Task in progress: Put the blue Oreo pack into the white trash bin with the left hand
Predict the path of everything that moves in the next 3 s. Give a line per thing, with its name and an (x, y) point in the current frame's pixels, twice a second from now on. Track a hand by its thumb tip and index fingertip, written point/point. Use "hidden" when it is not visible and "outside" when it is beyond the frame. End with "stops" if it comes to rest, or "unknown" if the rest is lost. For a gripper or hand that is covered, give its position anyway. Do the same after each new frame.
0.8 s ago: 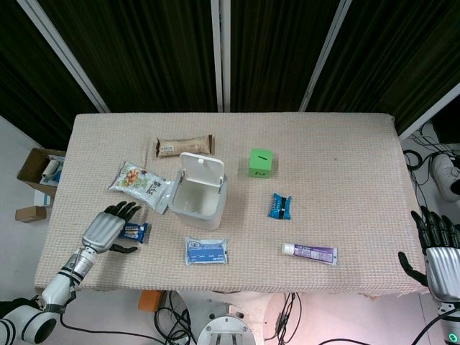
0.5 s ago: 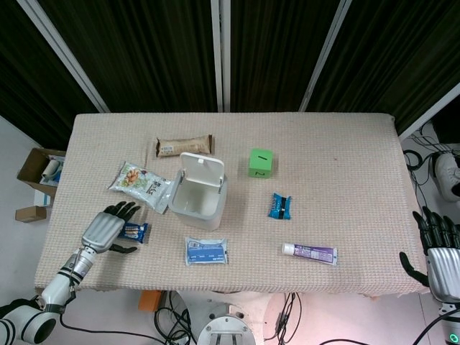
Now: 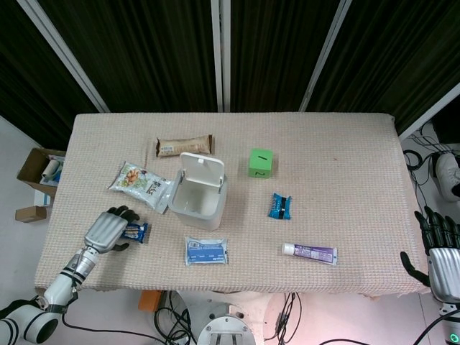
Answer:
blue Oreo pack: (132, 231) (131, 232) (107, 206) (186, 215) (197, 198) (201, 202) (200, 209)
left robot hand: (129, 245)/(139, 218) (131, 240)/(136, 221) (112, 216)/(114, 198) (186, 223)/(193, 205) (193, 208)/(208, 179) (169, 211)/(186, 171) (110, 236)/(117, 191)
right robot hand: (402, 252)/(415, 212) (401, 252)/(414, 211) (401, 251)/(413, 211) (405, 252)/(418, 212) (410, 251)/(425, 212) (411, 251)/(426, 211) (407, 251)/(420, 211)

